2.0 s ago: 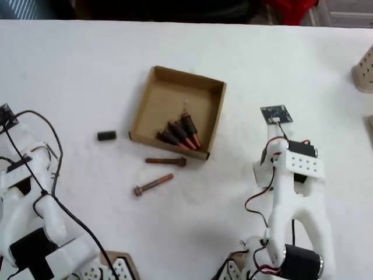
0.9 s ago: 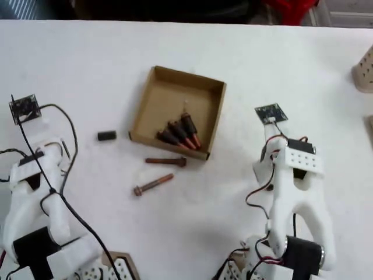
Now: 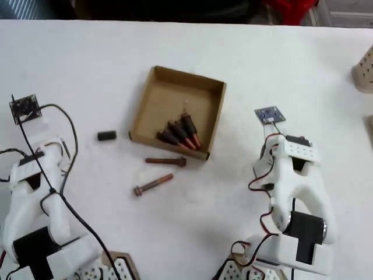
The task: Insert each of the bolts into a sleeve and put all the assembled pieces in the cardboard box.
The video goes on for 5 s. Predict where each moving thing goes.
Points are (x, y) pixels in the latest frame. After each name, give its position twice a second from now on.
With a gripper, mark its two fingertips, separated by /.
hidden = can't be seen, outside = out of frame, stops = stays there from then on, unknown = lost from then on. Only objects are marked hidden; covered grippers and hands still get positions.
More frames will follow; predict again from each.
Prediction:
rusty bolt with grey shank: (153, 185) (153, 185) (153, 185) (153, 185) (153, 185) (153, 185) hidden hidden hidden (117, 155) (115, 152)
left gripper: (51, 169)/(57, 167) (51, 169)/(57, 167) (55, 168)/(61, 167) (100, 178)/(107, 179) (124, 181)/(130, 184) (147, 184)/(153, 188) (141, 182)/(147, 185) (134, 179)/(141, 182) (125, 171)/(132, 173) (114, 158)/(121, 159) (101, 155)/(108, 154)
right gripper: (262, 188)/(276, 185) (268, 189)/(279, 187) (251, 177)/(262, 176) (241, 180)/(252, 178) stops

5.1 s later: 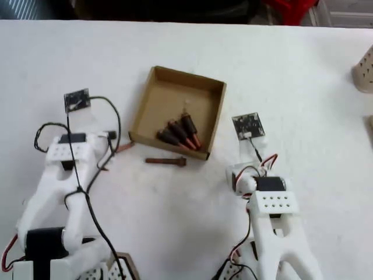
rusty bolt with grey shank: (115, 152) (114, 150) (111, 146) (110, 142) (109, 141) (109, 140) (108, 139) (108, 139) (109, 138) (107, 146) (106, 155)
black sleeve: (107, 135) (107, 135) hidden (109, 128) hidden (110, 126) stops
left gripper: (98, 155)/(105, 153) (98, 153)/(119, 150) (94, 150)/(118, 144) (91, 144)/(116, 136) (94, 141)/(117, 133) (91, 147)/(113, 142) (90, 147)/(115, 139) (92, 148)/(115, 136) (94, 144)/(116, 132) (93, 144)/(111, 135) (94, 144)/(108, 139)

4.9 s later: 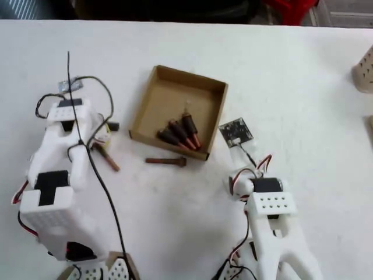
rusty bolt with grey shank: (105, 155) (112, 155) (116, 154) (116, 154) (114, 154) (113, 152) (97, 149) (97, 149) (98, 148) (105, 142) (121, 130)
black sleeve: hidden hidden hidden hidden hidden hidden (188, 162) (167, 137) (165, 140) stops
left gripper: (92, 145)/(105, 139) (102, 143)/(118, 140) (102, 146)/(123, 143) (104, 156)/(125, 151) (109, 152)/(119, 149) (108, 147)/(117, 145) (92, 143)/(100, 141) (92, 143)/(100, 141) (93, 142)/(101, 140) (100, 137)/(109, 135) (116, 126)/(125, 125)
right gripper: (238, 183)/(248, 179) (238, 183)/(248, 179) (238, 183)/(248, 179) (238, 183)/(248, 179) (238, 183)/(248, 179) (212, 188)/(221, 183) (182, 163)/(192, 157) (161, 138)/(172, 131) (158, 139)/(169, 132) stops

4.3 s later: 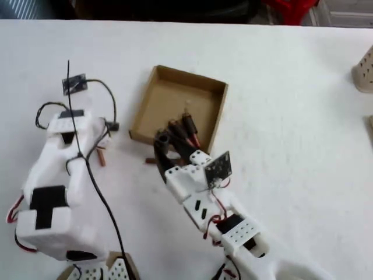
rusty bolt with grey shank: (99, 147) (115, 135) (130, 123) (146, 111) (153, 114) (160, 117) (163, 120) (166, 124) hidden (166, 141) (166, 141)
left gripper: (94, 141)/(102, 139) (110, 130)/(118, 129) (125, 119)/(135, 119) (141, 108)/(152, 108) (148, 112)/(159, 112) (156, 115)/(166, 116) (159, 119)/(171, 121) (162, 122)/(175, 125) (151, 123)/(173, 128) (141, 120)/(169, 123) (118, 111)/(131, 112)

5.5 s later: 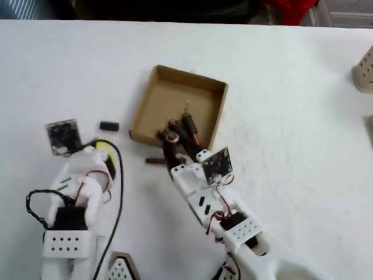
rusty bolt with grey shank: (172, 140) (198, 125) (198, 108) (197, 112) (198, 118) (199, 121) stops
black sleeve: (172, 142) (198, 127) (198, 109) (197, 110) hidden hidden hidden (199, 118) stops
left gripper: (95, 142)/(100, 141) (100, 173)/(107, 173) (100, 173)/(107, 173) (100, 173)/(107, 173) (100, 174)/(107, 174) (100, 174)/(107, 174) (100, 174)/(107, 174) (91, 175)/(98, 174) (72, 172)/(78, 171) (48, 169)/(54, 167) (35, 168)/(40, 164)
right gripper: (164, 139)/(176, 132) (192, 126)/(204, 121) (191, 110)/(203, 105) (191, 111)/(203, 107) (192, 116)/(203, 113) (192, 120)/(207, 114) (183, 137)/(198, 129) (162, 163)/(175, 153) (140, 165)/(153, 154) (123, 159)/(134, 146) (114, 144)/(125, 130)

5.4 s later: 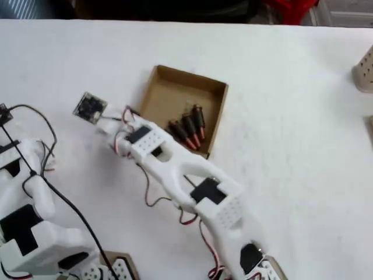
right gripper: (108, 136)/(118, 121) (107, 132)/(114, 120) (128, 129)/(134, 118) (149, 127)/(154, 117) (182, 136)/(188, 127) (249, 176)/(257, 171) (272, 192)/(282, 188) (280, 200)/(290, 196) (282, 205)/(292, 198) (278, 205)/(290, 198) (274, 204)/(288, 199)

